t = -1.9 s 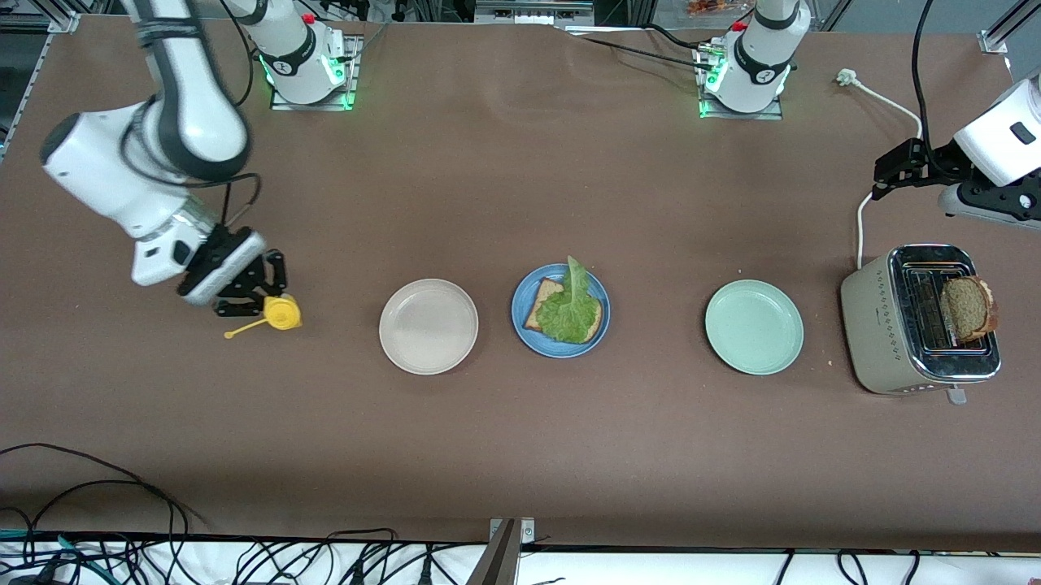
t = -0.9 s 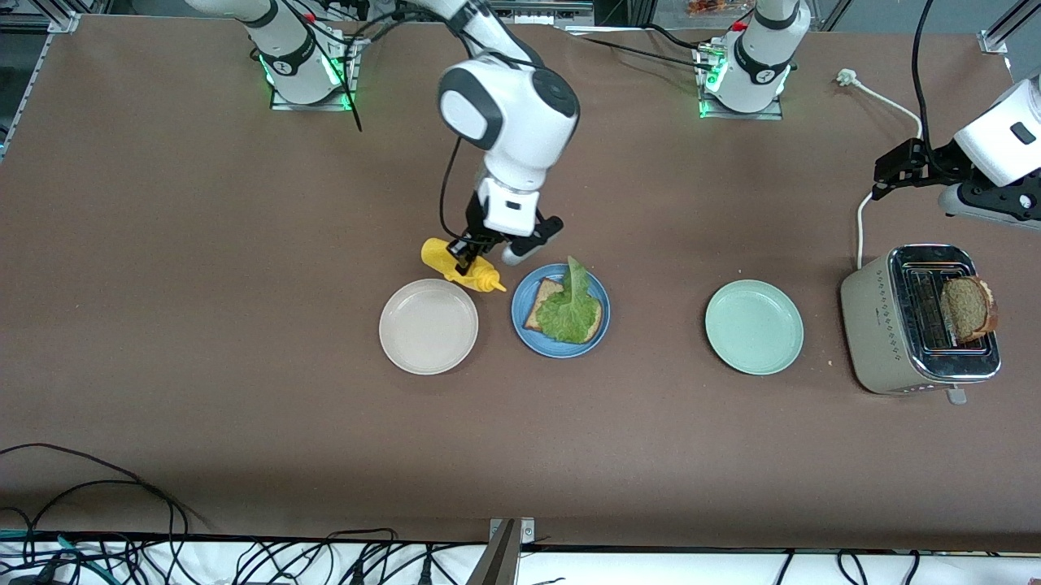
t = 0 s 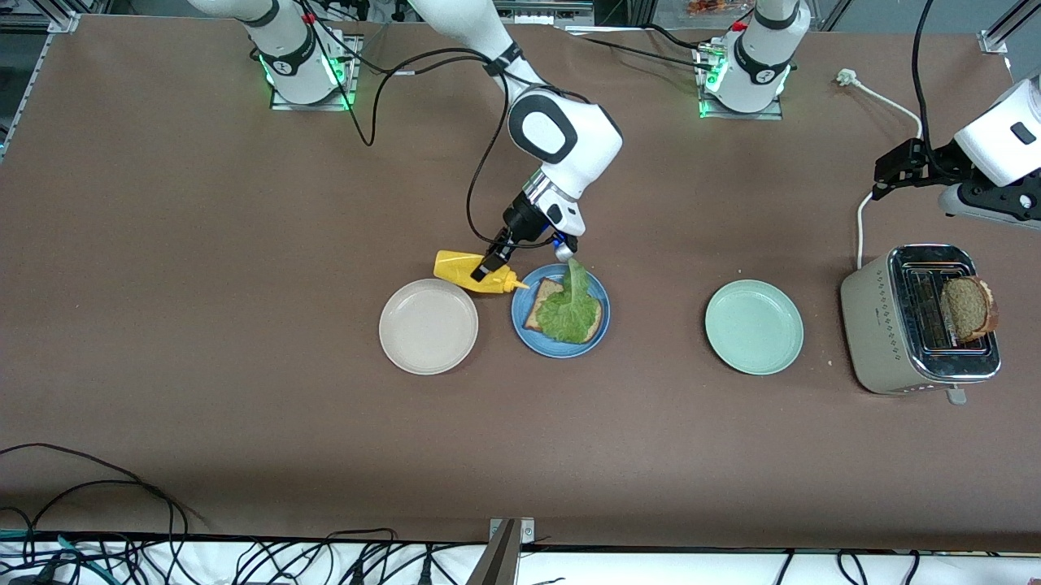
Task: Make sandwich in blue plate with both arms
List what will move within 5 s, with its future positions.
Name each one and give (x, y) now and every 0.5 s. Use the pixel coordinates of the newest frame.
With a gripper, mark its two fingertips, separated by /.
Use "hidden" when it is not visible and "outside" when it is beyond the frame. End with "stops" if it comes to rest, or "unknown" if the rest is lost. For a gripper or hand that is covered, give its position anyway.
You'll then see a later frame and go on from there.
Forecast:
yellow mustard bottle: (475, 273) (480, 274) (485, 272) (482, 274) (475, 277) (466, 281) (397, 286) (338, 283) (285, 274) (232, 265) (235, 268)
robot's left gripper: (877, 193)/(944, 209) (877, 193)/(944, 209) (877, 193)/(944, 209) (877, 193)/(944, 209) (877, 194)/(944, 209) (875, 195)/(943, 210) (868, 198)/(934, 214) (876, 213)/(939, 226) (943, 237)/(1005, 241) (960, 291)/(1015, 294) (950, 301)/(995, 303)
robot's right gripper: (475, 278)/(476, 277) (478, 280)/(478, 279) (489, 277)/(489, 277) (483, 279)/(483, 279) (482, 281)/(482, 280) (467, 285)/(467, 284) (407, 293)/(408, 292) (321, 290)/(323, 289) (252, 275)/(253, 273) (239, 267)/(240, 265) (245, 268)/(246, 267)

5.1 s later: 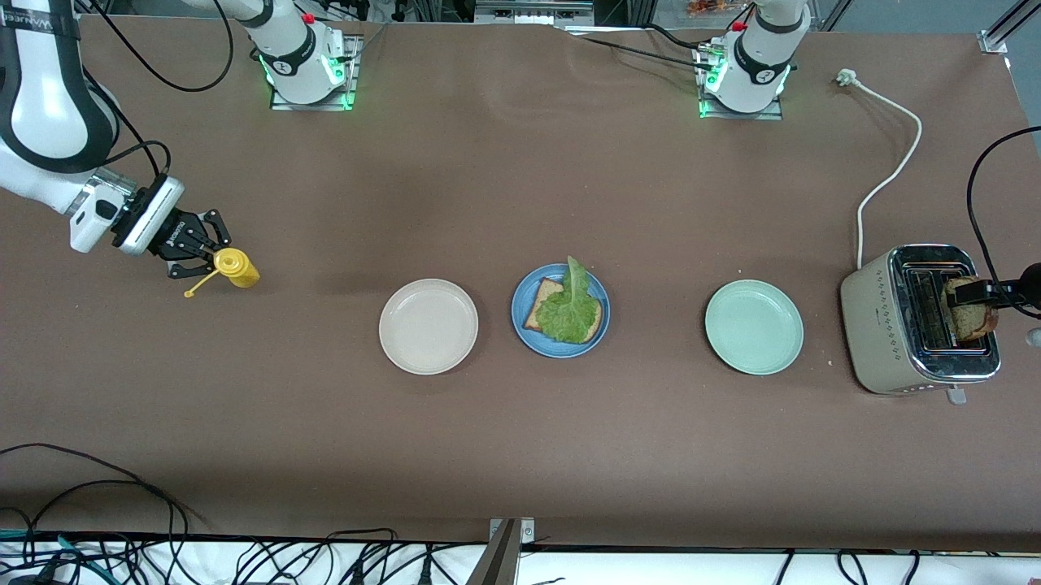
yellow mustard bottle: (236, 268) (233, 267) (255, 274) (265, 278) stops
toasted bread slice: (966, 309) (965, 309) (971, 310) (980, 305) (933, 291) (828, 270) (723, 250) (625, 256) (582, 274) (550, 294) (557, 302)
robot's left gripper: (950, 301)/(991, 303) (967, 301)/(974, 302) (975, 304)/(983, 305) (1002, 292)/(1008, 293) (984, 272)/(990, 274) (885, 250)/(890, 253) (746, 242)/(749, 245) (648, 254)/(650, 257) (573, 267)/(576, 269) (570, 290)/(572, 293) (586, 301)/(591, 311)
robot's right gripper: (245, 269)/(245, 267) (240, 268)/(241, 267) (262, 273)/(263, 272) (274, 279)/(274, 277) (276, 278)/(277, 277) (279, 279)/(279, 277) (273, 288)/(280, 270) (259, 298)/(275, 258) (236, 292)/(254, 252) (193, 291)/(211, 249) (153, 308)/(171, 259)

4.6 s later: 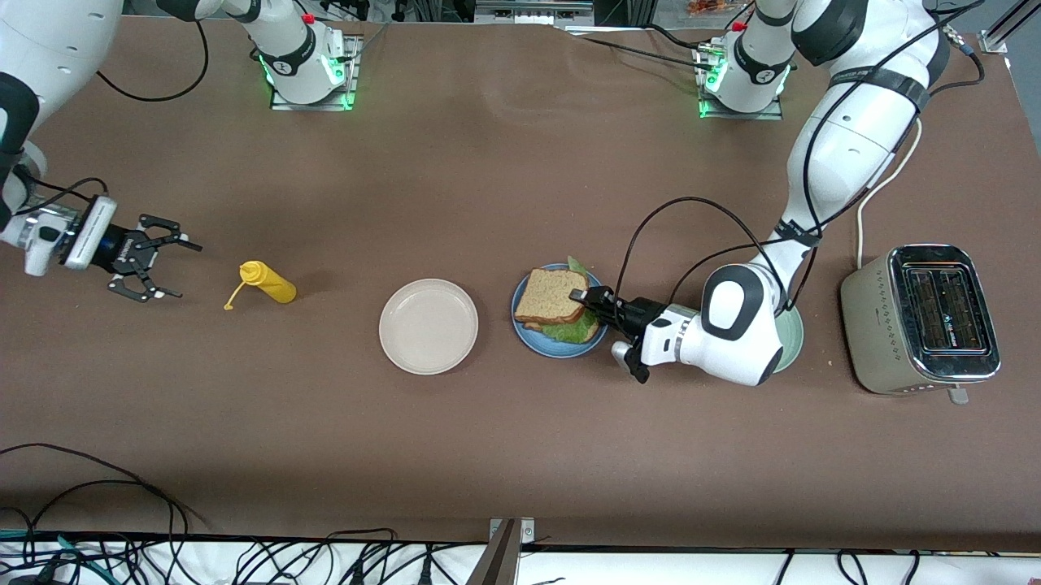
robot's left gripper: (572, 293)/(574, 296) (586, 301)/(593, 315) (607, 305)/(623, 337) (648, 276)/(679, 309) (688, 219)/(740, 245) (762, 191)/(826, 207) (823, 195)/(886, 204) (849, 199)/(913, 205) (869, 207)/(936, 210) stops
robot's right gripper: (183, 293)/(201, 250) (149, 309)/(166, 259) (124, 312)/(147, 259) (161, 300)/(196, 262) (203, 279)/(252, 264) (212, 251)/(270, 243) (187, 235)/(243, 232) (142, 218)/(200, 219) (107, 205)/(170, 204) (112, 199)/(173, 198) (101, 193)/(164, 192)

